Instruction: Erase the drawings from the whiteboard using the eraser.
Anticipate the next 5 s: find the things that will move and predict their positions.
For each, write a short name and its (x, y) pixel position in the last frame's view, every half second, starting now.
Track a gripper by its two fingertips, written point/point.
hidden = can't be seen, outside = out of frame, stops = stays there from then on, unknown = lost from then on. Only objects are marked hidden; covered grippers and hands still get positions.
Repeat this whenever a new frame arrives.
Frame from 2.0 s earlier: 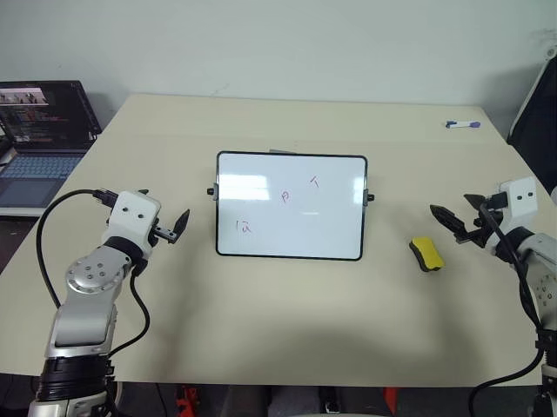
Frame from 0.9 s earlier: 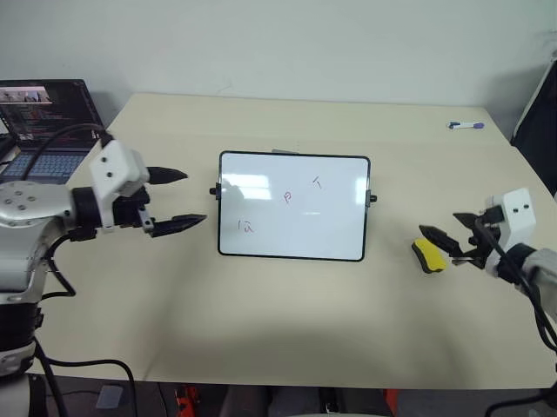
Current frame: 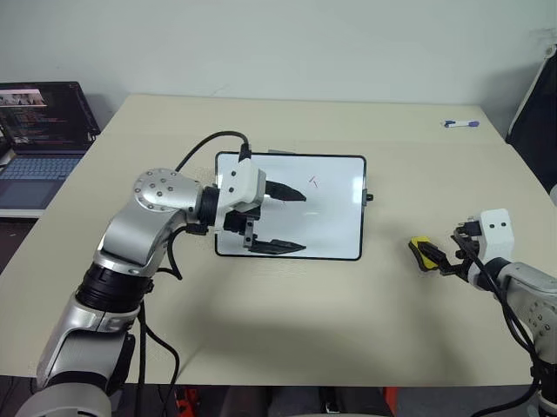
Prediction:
yellow and black eraser: (426, 254) (426, 254) (427, 250) (401, 214) (352, 181) (329, 172) (319, 172) (320, 194) (338, 211) (329, 214) (320, 209)
left gripper: (306, 200)/(306, 248) (307, 201)/(305, 247) (291, 199)/(293, 243) (260, 205)/(278, 241) (254, 192)/(276, 225) (255, 196)/(276, 229) (251, 204)/(272, 236) (240, 208)/(262, 239) (223, 215)/(247, 243) stops
right gripper: (417, 242)/(453, 231) (404, 250)/(439, 236) (411, 244)/(432, 237) (384, 209)/(406, 204) (339, 182)/(358, 173) (320, 177)/(337, 165) (312, 179)/(327, 166) (311, 201)/(326, 186) (323, 215)/(341, 202) (314, 220)/(332, 205) (308, 215)/(325, 199)

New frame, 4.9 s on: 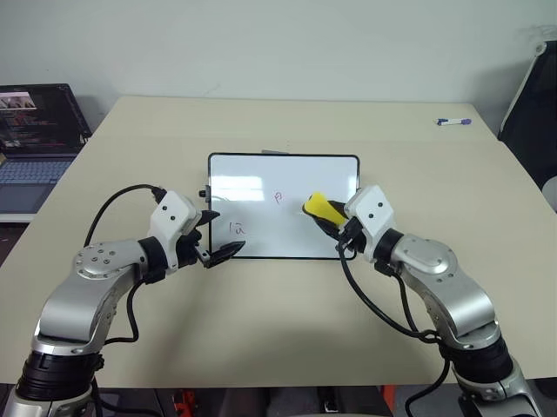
yellow and black eraser: (323, 210) (311, 202) (298, 194) (293, 217) (315, 252) (310, 262) (279, 209) (258, 223) (239, 220) (238, 214) (251, 225)
left gripper: (220, 214)/(245, 242) (221, 219)/(245, 248) (222, 224)/(244, 254) (219, 231)/(241, 261) (203, 245)/(225, 274) (195, 253)/(218, 282) (198, 253)/(220, 283) (198, 260)/(220, 290) (199, 258)/(220, 288) (199, 258)/(220, 288) (203, 253)/(224, 284)
right gripper: (310, 216)/(327, 201) (300, 209)/(314, 192) (290, 201)/(300, 184) (287, 225)/(292, 207) (304, 261)/(313, 242) (302, 271)/(306, 249) (272, 217)/(279, 197) (251, 231)/(254, 211) (233, 229)/(233, 210) (231, 223)/(229, 204) (245, 235)/(243, 215)

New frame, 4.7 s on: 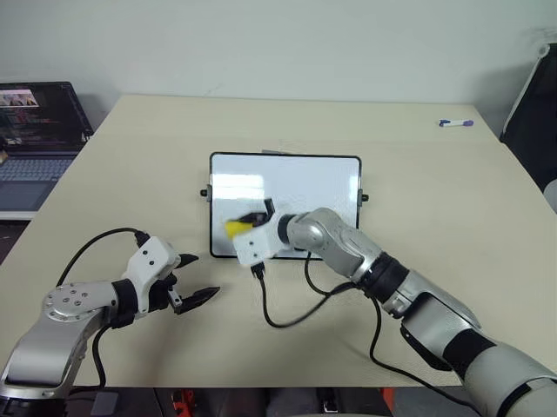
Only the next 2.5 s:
yellow and black eraser: (243, 229) (256, 222) (270, 215) (383, 238) (418, 242) (416, 252)
left gripper: (199, 257)/(220, 288) (205, 250)/(227, 281) (211, 242)/(233, 274) (299, 230)/(306, 275) (356, 243)/(350, 288) (362, 245)/(354, 288)
right gripper: (237, 240)/(232, 220) (250, 231)/(251, 212) (264, 223)/(269, 204) (368, 242)/(388, 231) (402, 238)/(422, 229) (394, 242)/(423, 230)

